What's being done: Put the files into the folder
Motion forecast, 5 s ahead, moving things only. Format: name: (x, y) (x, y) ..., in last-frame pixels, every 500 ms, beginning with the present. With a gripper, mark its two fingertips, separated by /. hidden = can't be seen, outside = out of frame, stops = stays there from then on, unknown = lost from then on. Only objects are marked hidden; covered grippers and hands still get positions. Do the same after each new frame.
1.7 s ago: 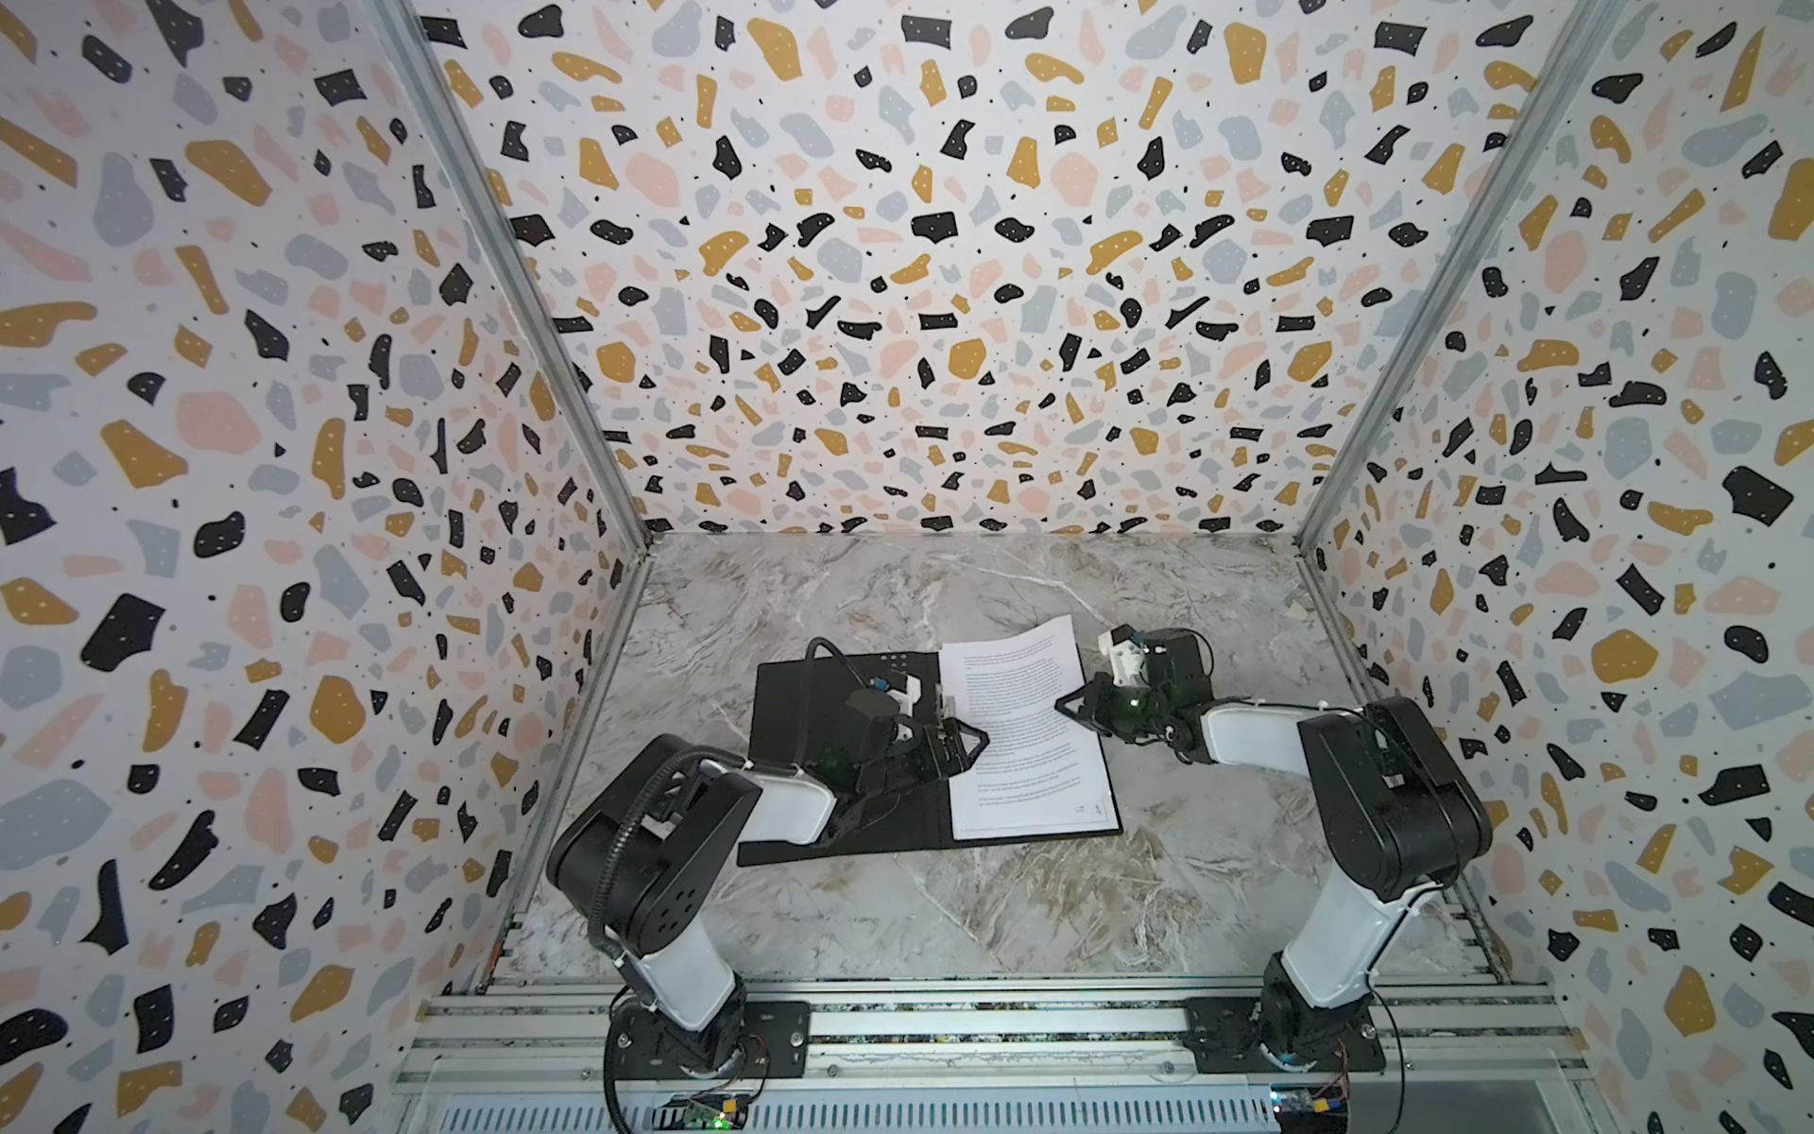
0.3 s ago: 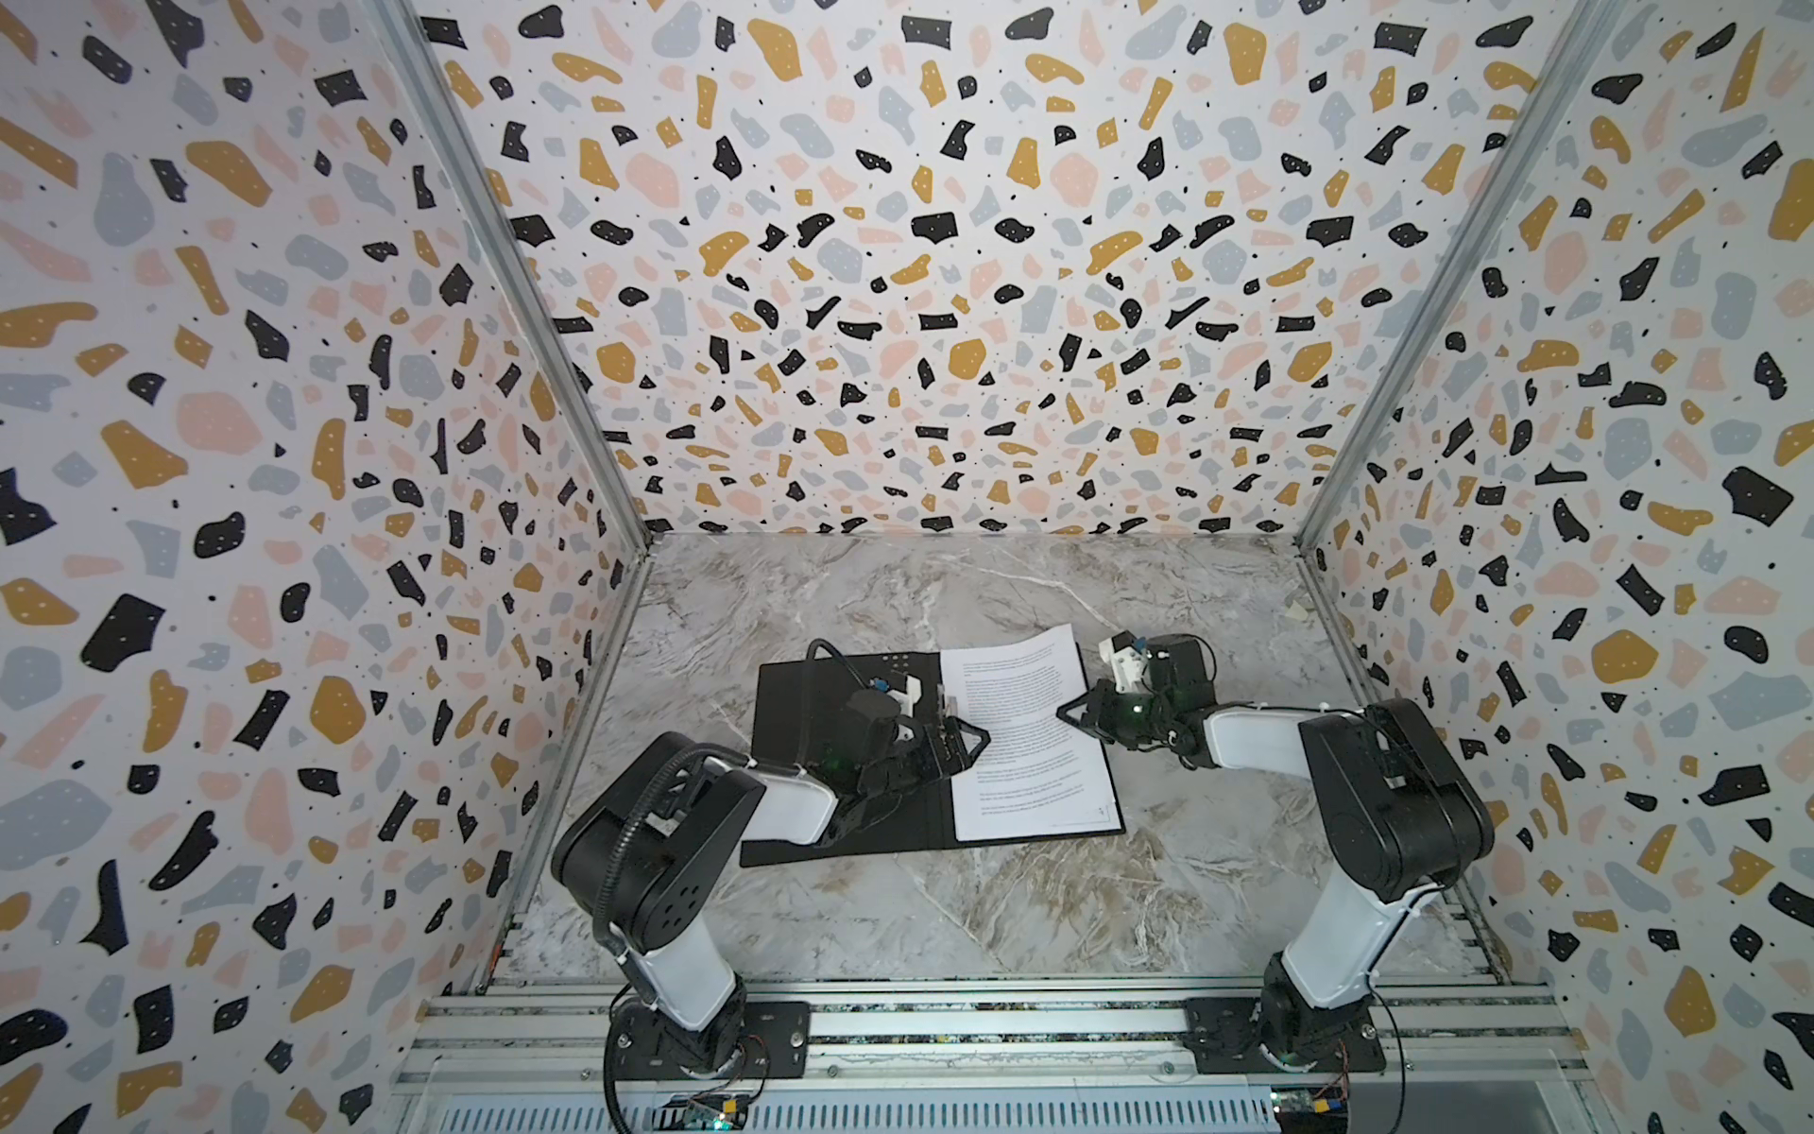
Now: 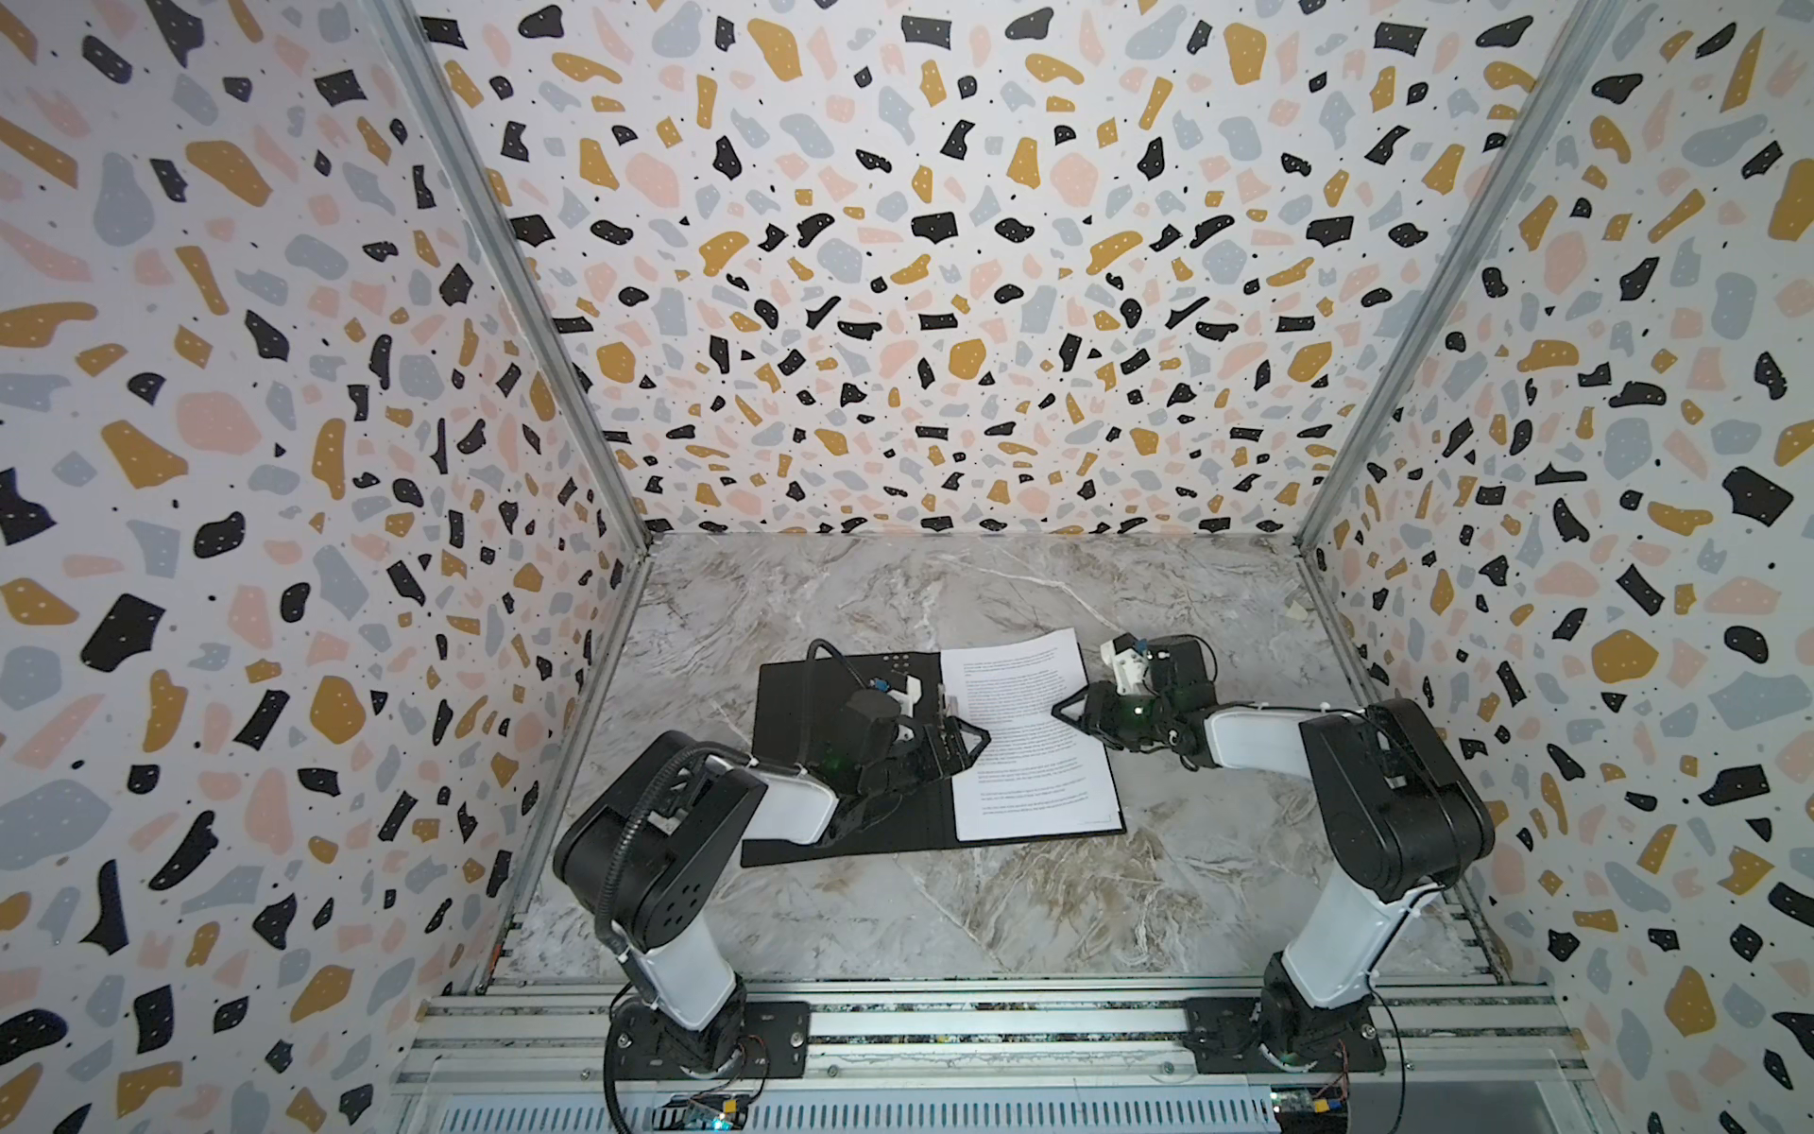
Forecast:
left gripper: (992, 737)/(986, 746) (997, 734)/(991, 742) (1004, 731)/(999, 740) (1014, 734)/(1008, 742) (1003, 697)/(999, 708) (1001, 680)/(998, 692) (1003, 678)/(1001, 686) (1006, 669)/(1003, 680) (1006, 669)/(1003, 679) (1002, 669)/(1000, 678) (986, 674)/(983, 683)
right gripper: (1052, 706)/(1054, 712) (1070, 698)/(1074, 705) (1090, 696)/(1096, 706) (1121, 717)/(1129, 728) (1130, 727)/(1139, 739) (1139, 729)/(1145, 737) (1137, 723)/(1145, 734) (1137, 723)/(1145, 734) (1137, 726)/(1145, 738) (1134, 729)/(1143, 741) (1122, 730)/(1131, 741)

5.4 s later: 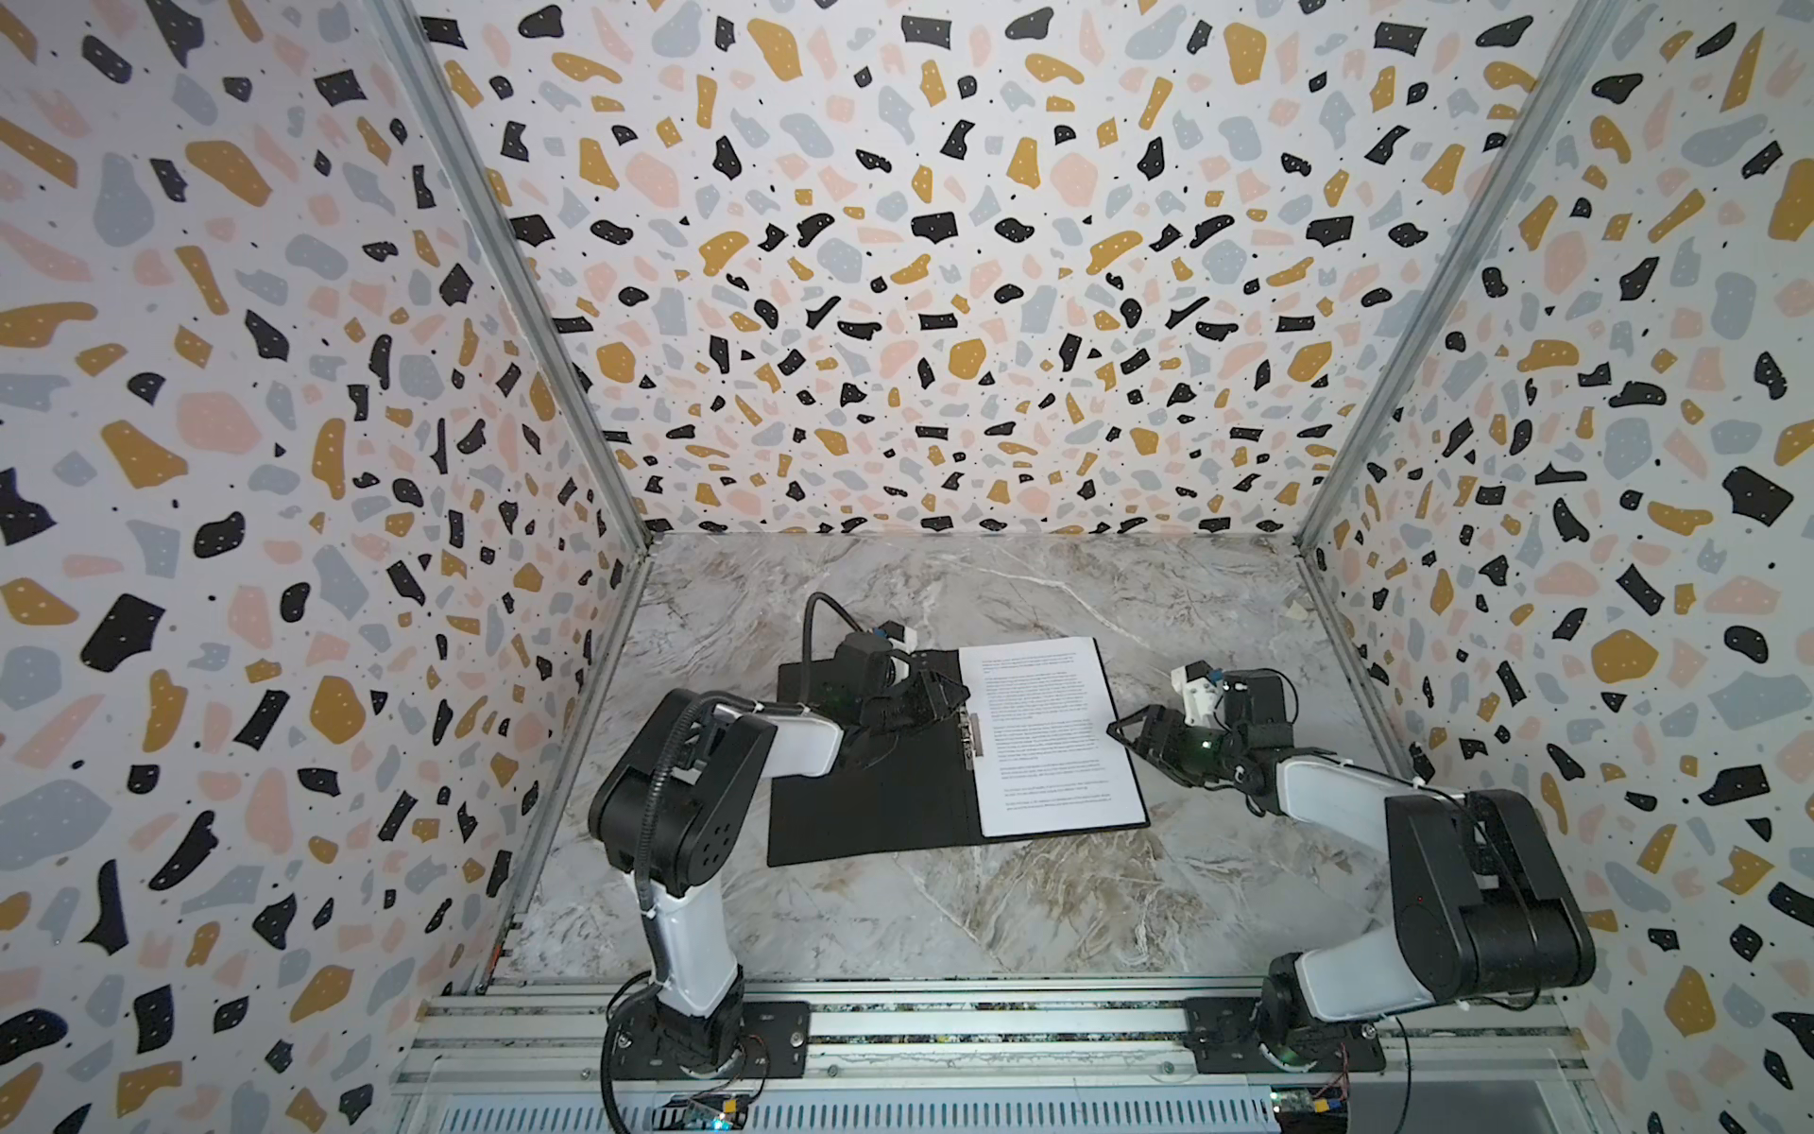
right gripper: (1105, 726)/(1114, 737) (1096, 719)/(1104, 731) (1088, 715)/(1097, 727) (1069, 711)/(1081, 726) (1015, 723)/(1032, 743) (969, 714)/(984, 734) (963, 717)/(977, 739) (961, 714)/(973, 736) (961, 717)/(969, 734) (961, 727)/(967, 735) (963, 739)/(971, 747)

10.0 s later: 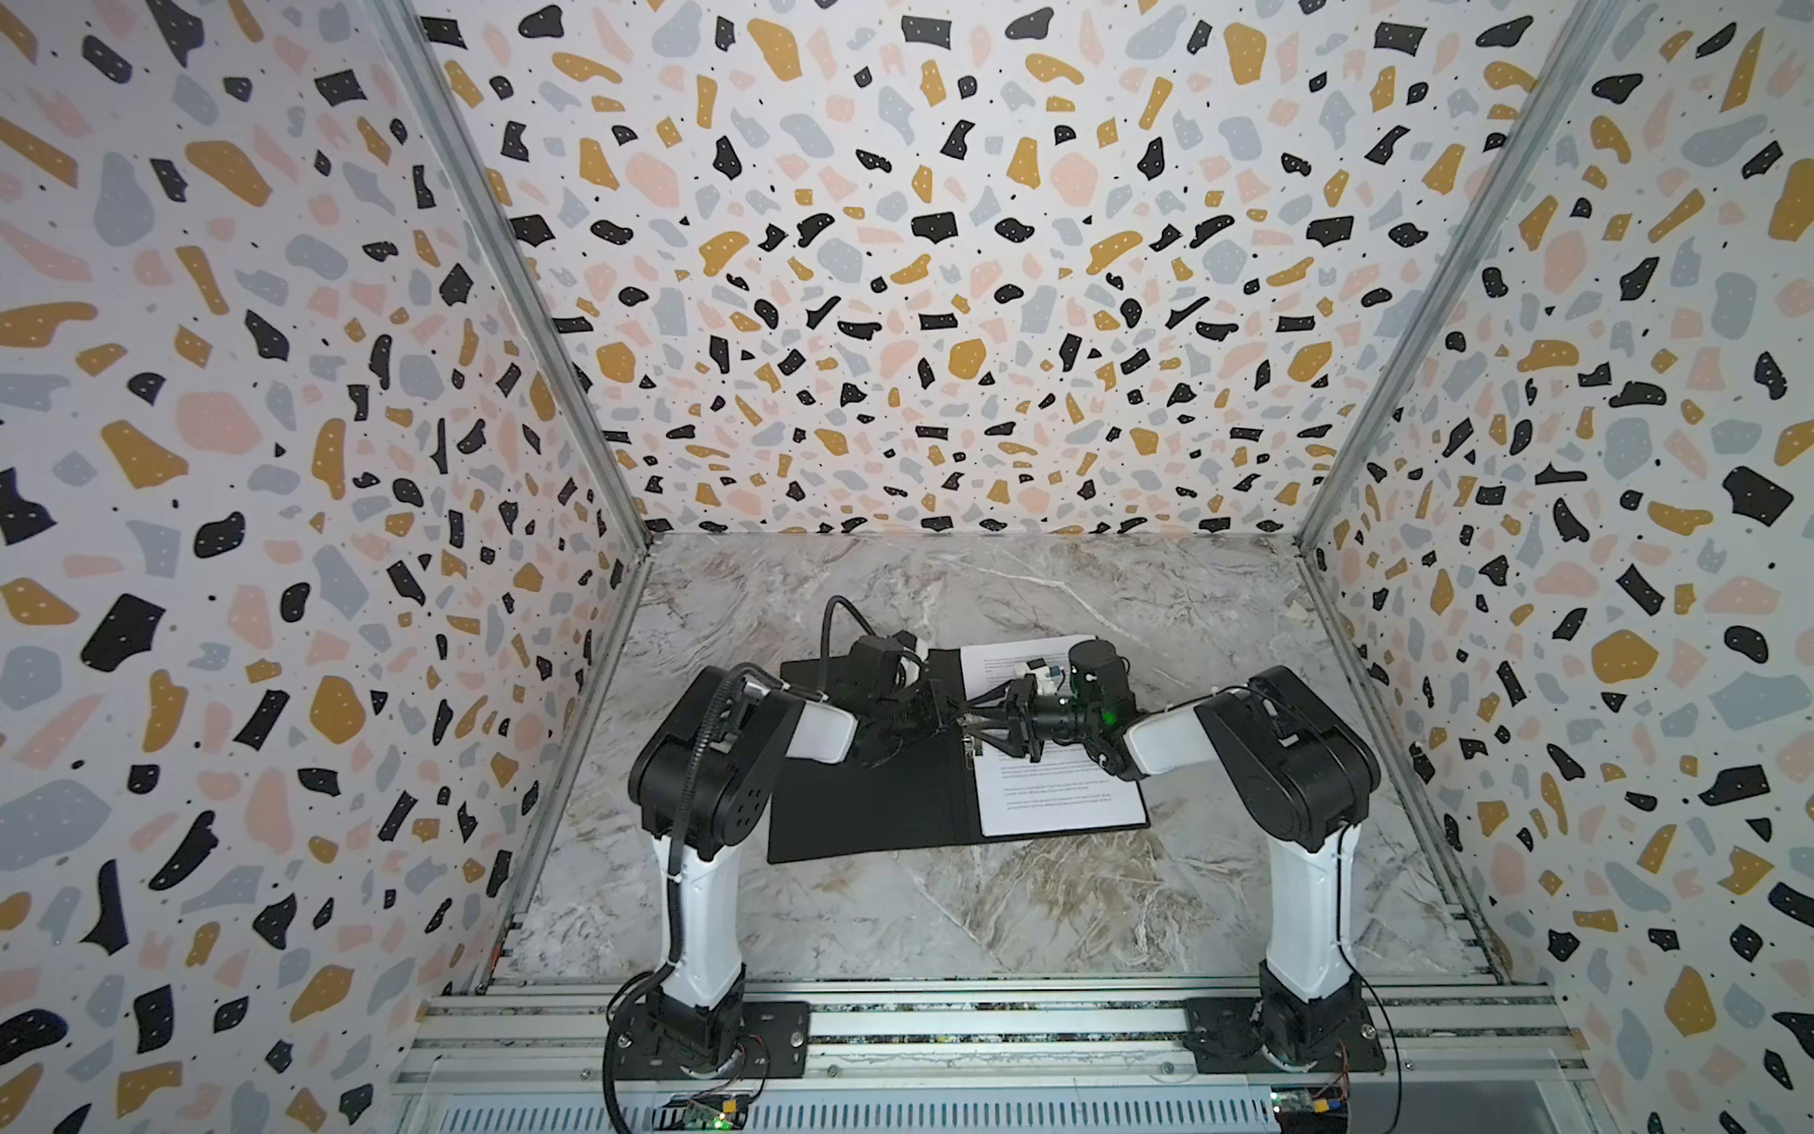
right gripper: (955, 706)/(966, 731) (955, 712)/(963, 733) (955, 719)/(960, 734) (955, 726)/(958, 737) (955, 735)/(959, 742) (954, 740)/(960, 746) (952, 740)/(958, 747) (955, 746)/(957, 756) (961, 760)/(955, 774) (961, 739)/(963, 757) (961, 719)/(971, 740)

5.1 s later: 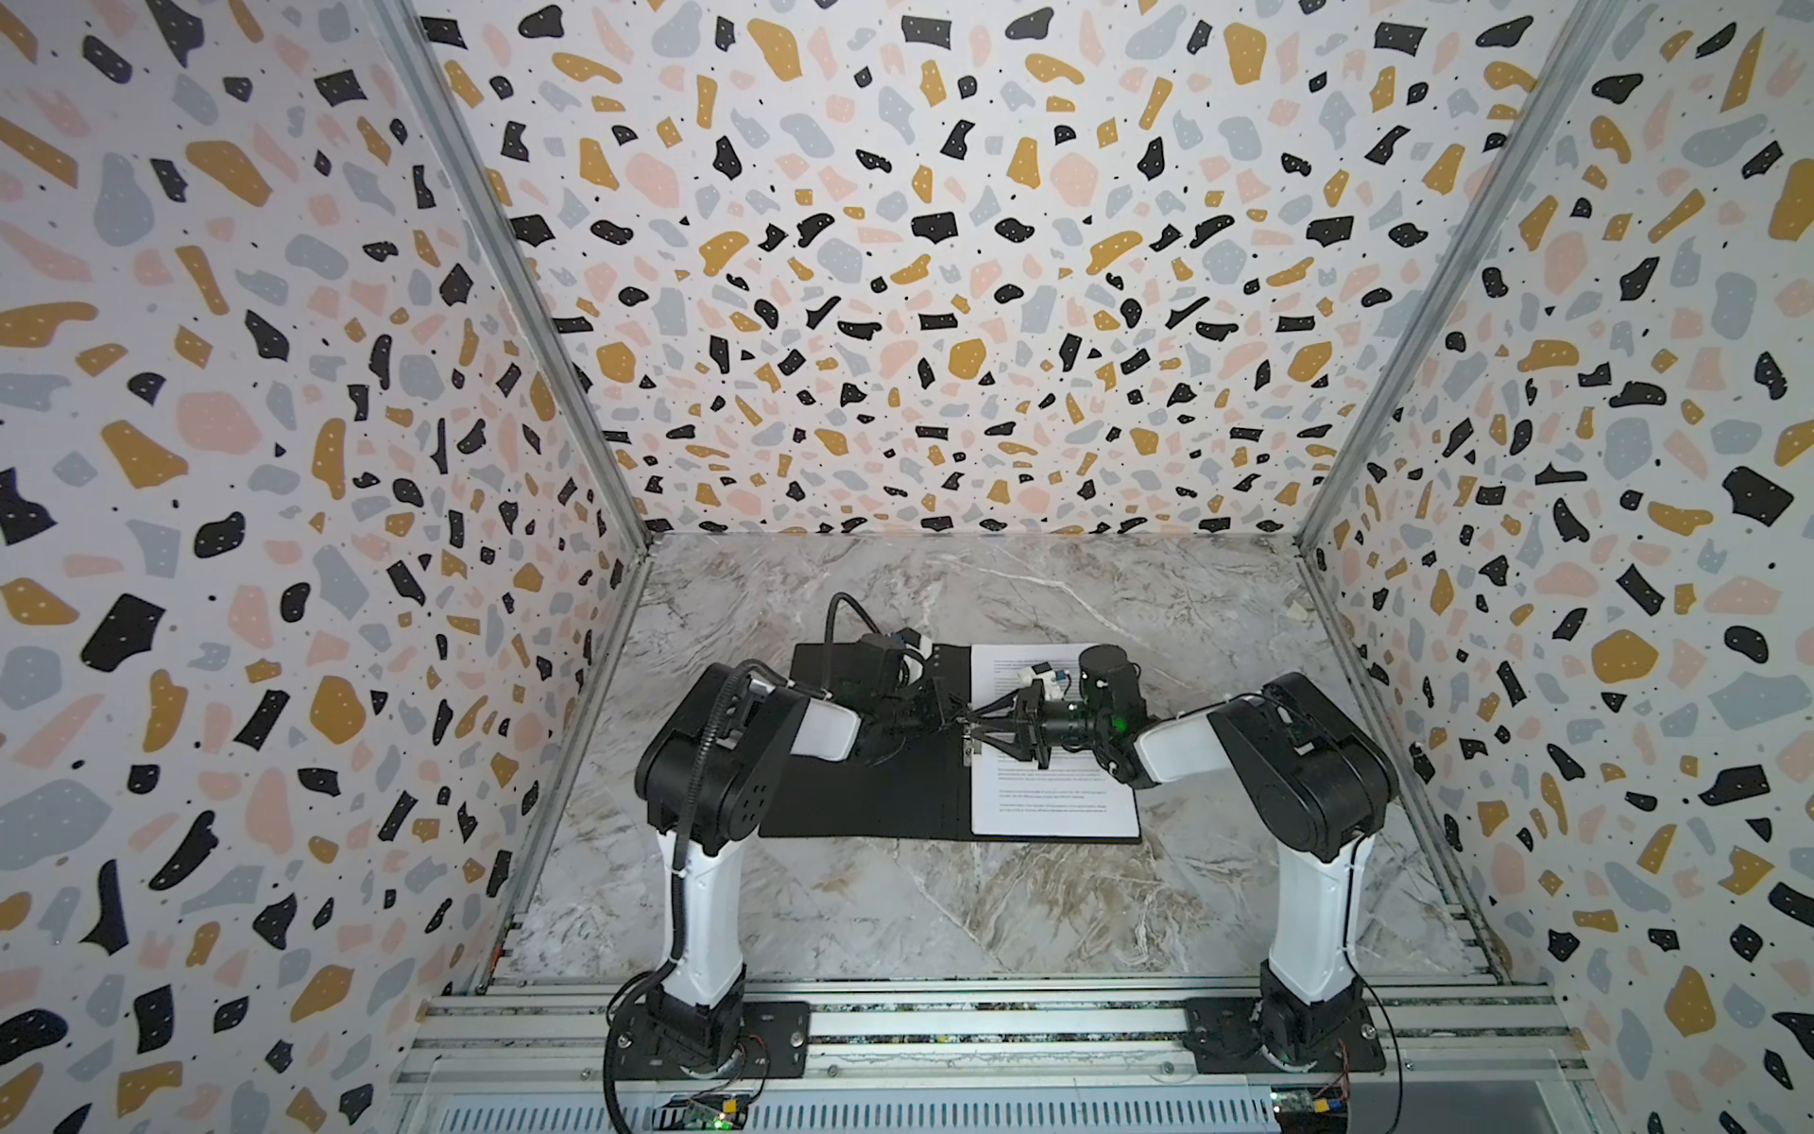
right gripper: (961, 714)/(972, 737) (956, 707)/(967, 732) (955, 710)/(964, 734) (953, 723)/(959, 734) (955, 737)/(961, 746) (957, 741)/(963, 748) (962, 744)/(967, 751) stops

